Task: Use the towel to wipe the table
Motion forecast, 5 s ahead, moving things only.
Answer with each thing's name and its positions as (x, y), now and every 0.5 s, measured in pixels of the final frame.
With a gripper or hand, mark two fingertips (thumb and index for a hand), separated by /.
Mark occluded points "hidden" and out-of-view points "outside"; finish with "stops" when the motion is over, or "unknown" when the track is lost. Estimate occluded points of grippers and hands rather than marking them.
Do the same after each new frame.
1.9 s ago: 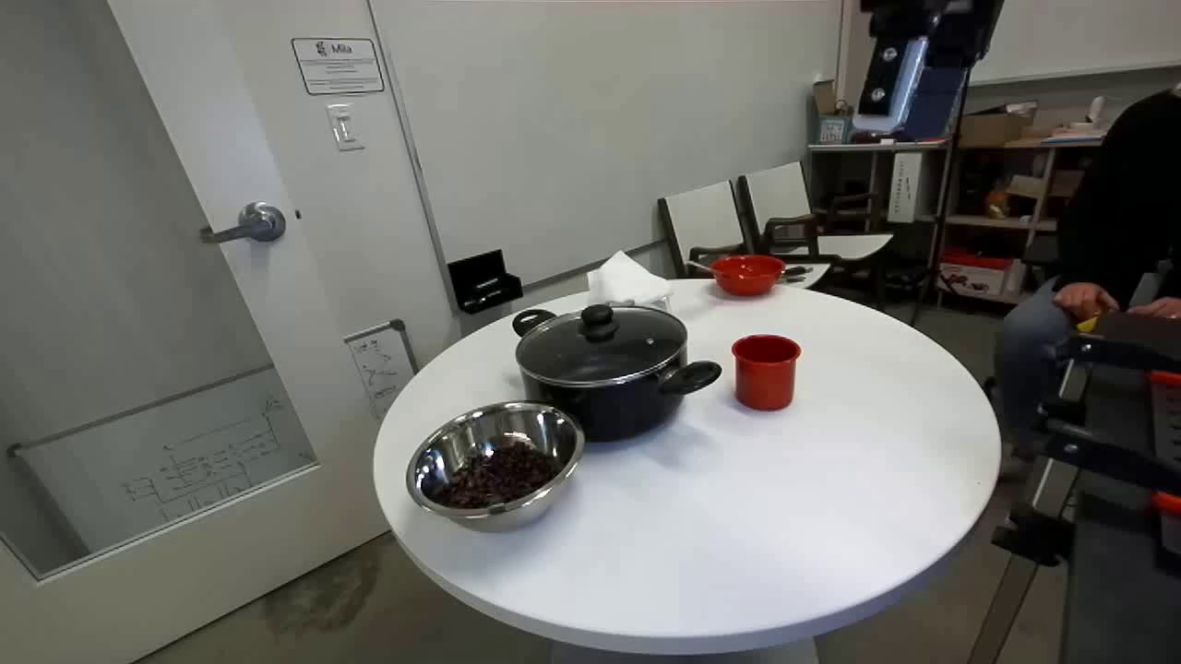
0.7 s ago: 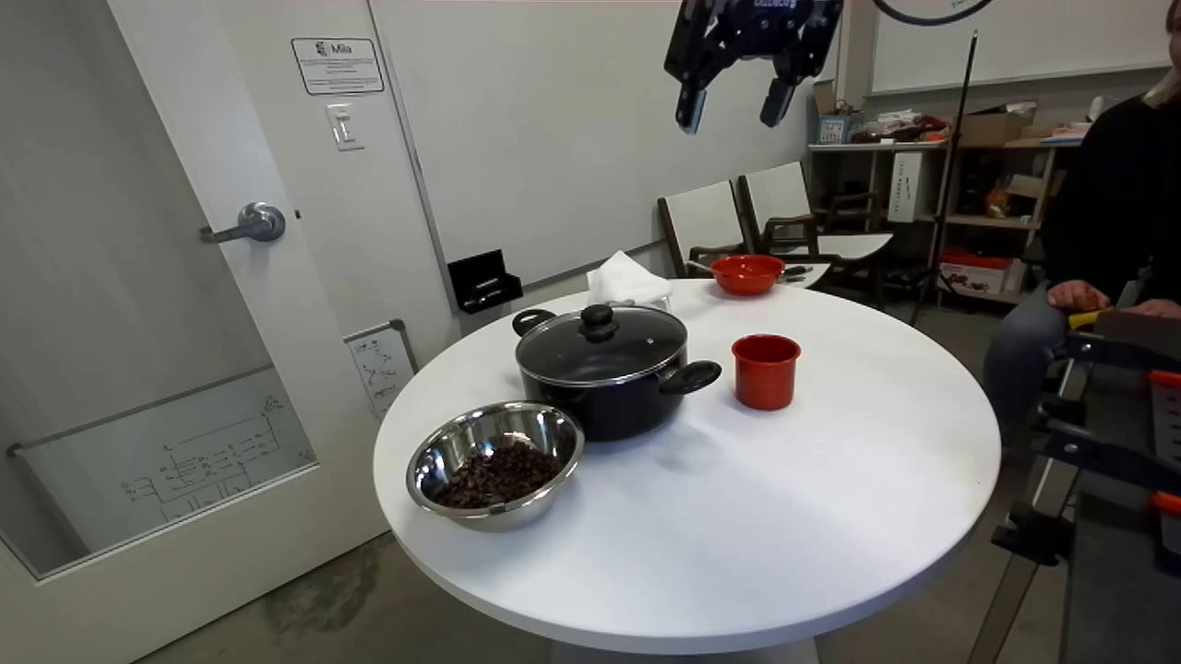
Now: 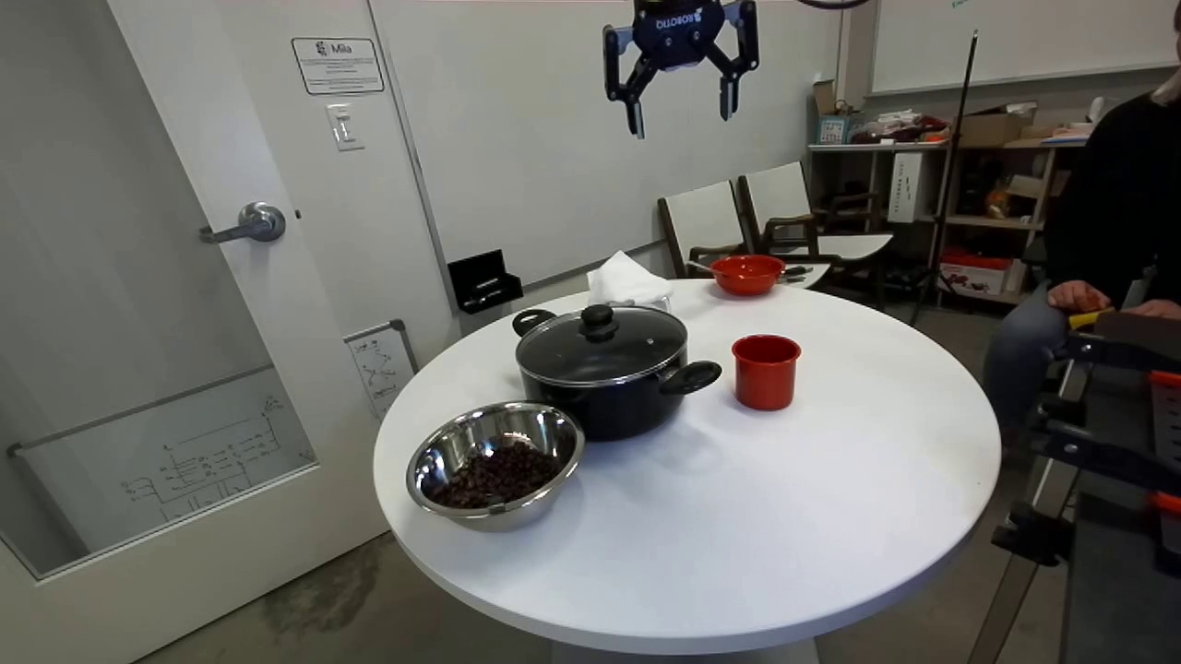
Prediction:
gripper: (718, 118)/(640, 135) (720, 121)/(643, 135) (718, 174)/(653, 179) (695, 218)/(639, 224) (680, 230)/(628, 236) (678, 230)/(628, 235) (677, 236)/(628, 240) (679, 259)/(631, 264) (678, 281)/(631, 287) (673, 286)/(627, 289) (675, 295)/(629, 298)

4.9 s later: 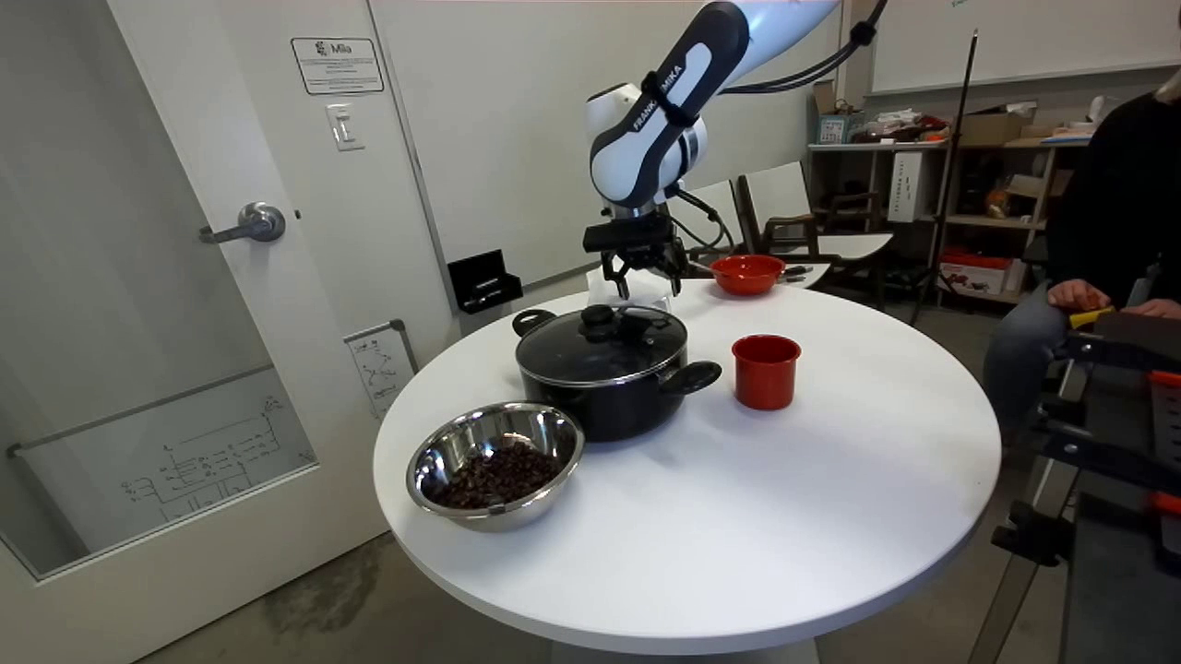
white towel with red stripes: (627, 290) (627, 290) (627, 290) (627, 290) (627, 290) (628, 290) (628, 286) (622, 275) (620, 244) (648, 190) (695, 175)
gripper: (675, 295)/(630, 298) (674, 295)/(628, 298) (673, 295)/(628, 298) (673, 295)/(628, 298) (671, 295)/(625, 297) (661, 299)/(633, 300) (650, 302)/(646, 302) (643, 290)/(639, 290) (610, 218)/(605, 218) (641, 139)/(636, 139) (688, 139)/(683, 140)

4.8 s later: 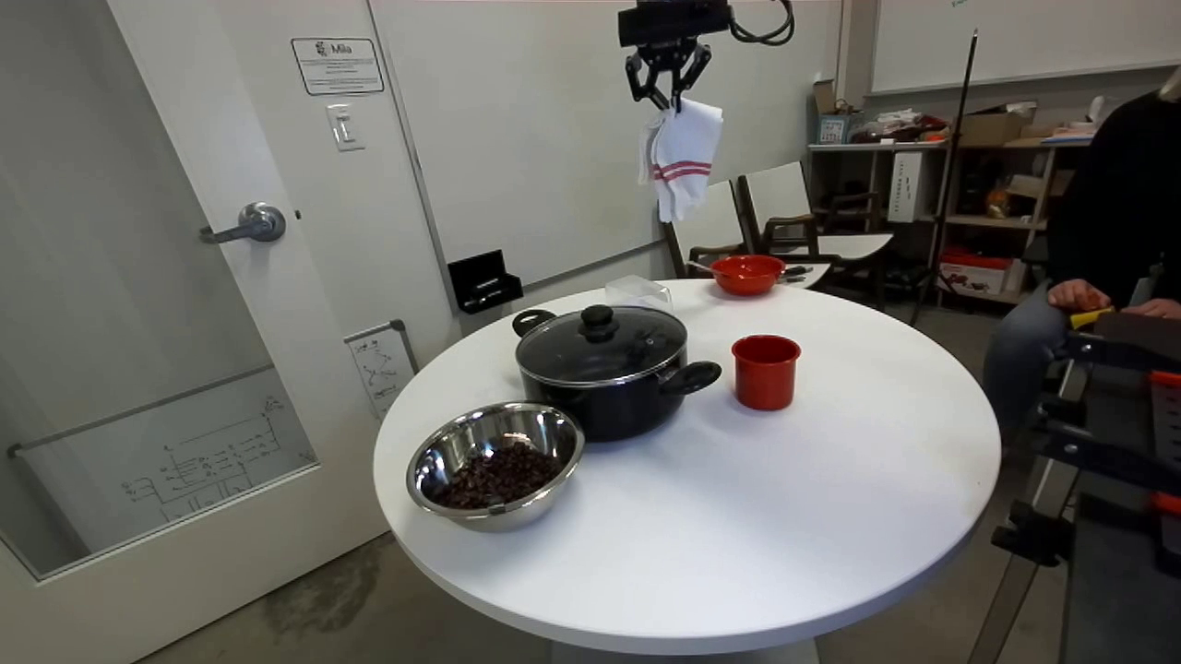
white towel with red stripes: (681, 159) (717, 201) (753, 243) (783, 279) (787, 288) (791, 297) (796, 305) (801, 312) (807, 319) stops
gripper: (672, 115)/(667, 115) (717, 191)/(713, 192) (745, 227)/(740, 229) (785, 235)/(780, 237) (784, 234)/(779, 236) (801, 255)/(796, 256) (808, 263)/(792, 269) (826, 255)/(783, 271) (786, 256)/(735, 265) (787, 244)/(738, 249) (786, 246)/(738, 251)

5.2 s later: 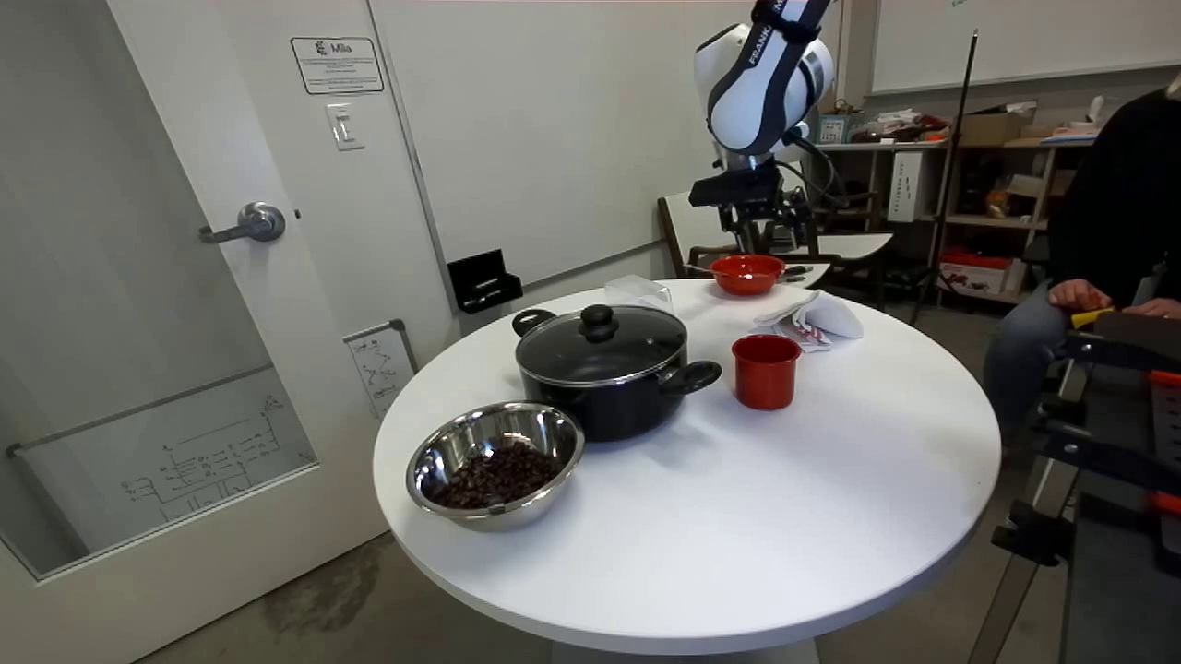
white towel with red stripes: (810, 323) (810, 323) (810, 323) (810, 323) (810, 323) (810, 325) (810, 328) (810, 332) (814, 327) (825, 316) (834, 323)
hand on the left: (1109, 301)/(1092, 308) (1111, 300)/(1095, 307) (1112, 299)/(1097, 306) (1131, 294)/(1115, 301) (1157, 290)/(1140, 298) stops
gripper: (796, 247)/(748, 249) (863, 252)/(810, 254) (908, 268)/(845, 274) (855, 280)/(795, 281) (849, 284)/(793, 282) (845, 301)/(792, 300) (845, 318)/(792, 319) (835, 329)/(796, 330) (825, 332)/(815, 332) (838, 314)/(830, 314) (854, 318)/(845, 318)

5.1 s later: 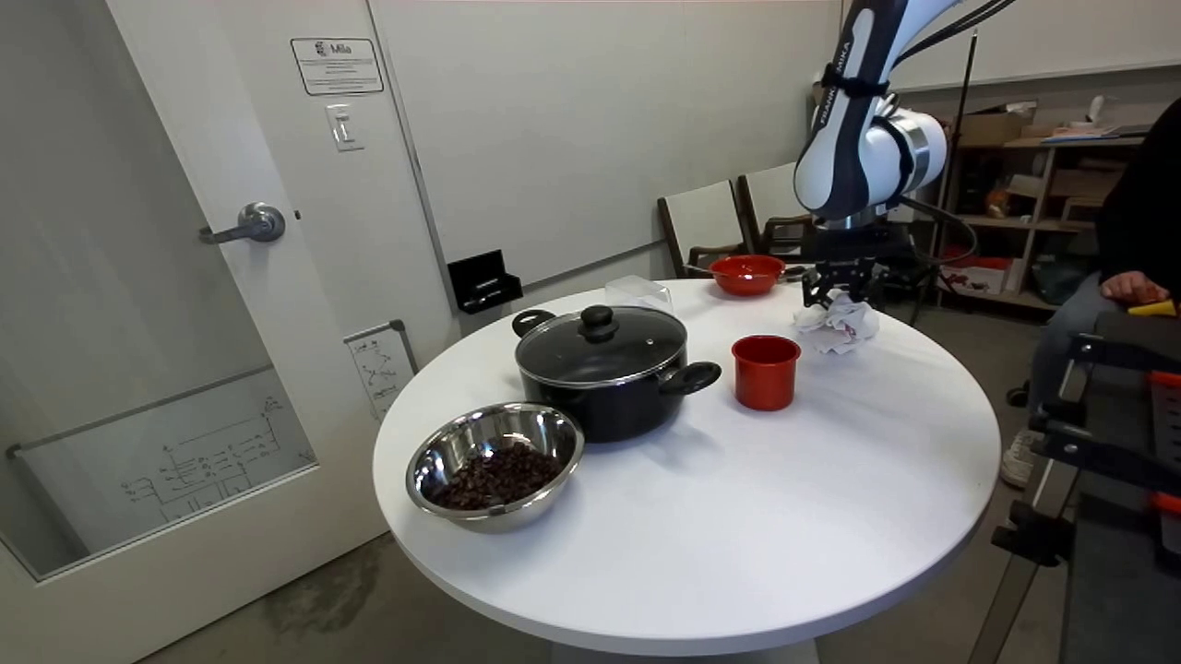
gripper: (849, 322)/(840, 322) (868, 288)/(841, 290) (916, 269)/(857, 280) (912, 268)/(851, 280) (913, 268)/(851, 281) (885, 272)/(829, 278) (874, 298)/(821, 299) (875, 301)/(822, 301) (866, 308)/(811, 306) (896, 313)/(842, 309) (883, 323)/(828, 319)

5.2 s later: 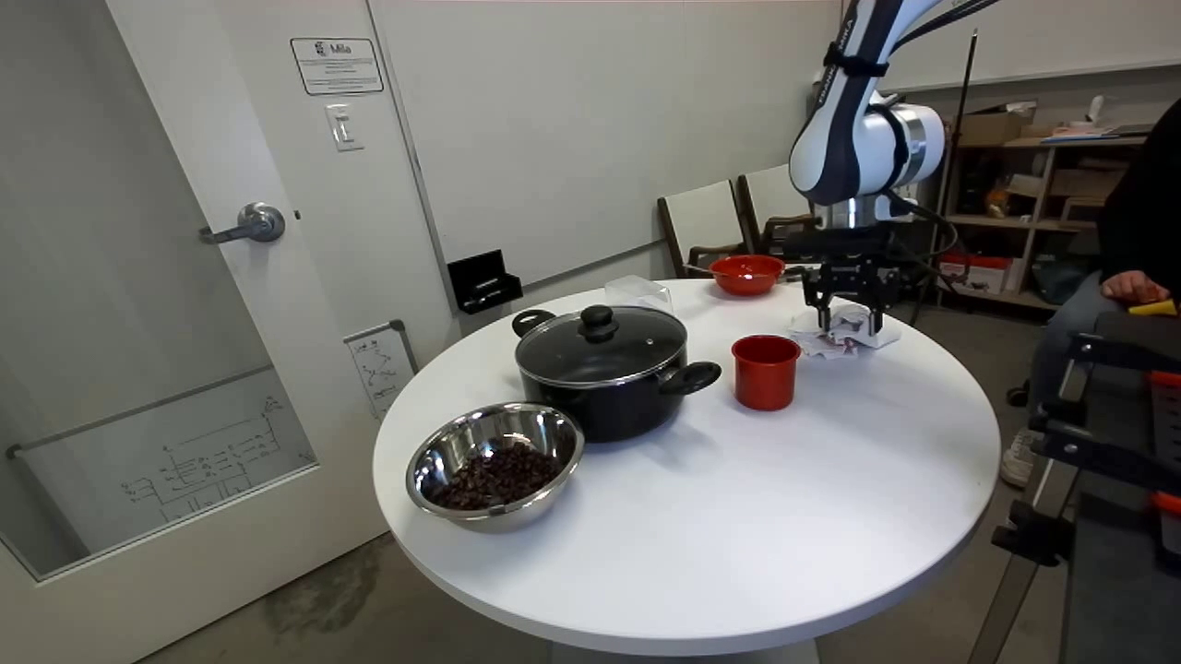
white towel with red stripes: (843, 332) (843, 334) (827, 331) (799, 329) (784, 327) (783, 325) (817, 319) (859, 315) (869, 314) (814, 318) (782, 321)
gripper: (874, 333)/(828, 330) (853, 345)/(840, 344) (839, 330)/(830, 330) (809, 340)/(801, 340) (773, 343)/(765, 343) (788, 342)/(780, 342) (821, 330)/(814, 331) (891, 323)/(883, 325) (880, 322)/(872, 324) (822, 328)/(815, 329) (794, 336)/(786, 336)

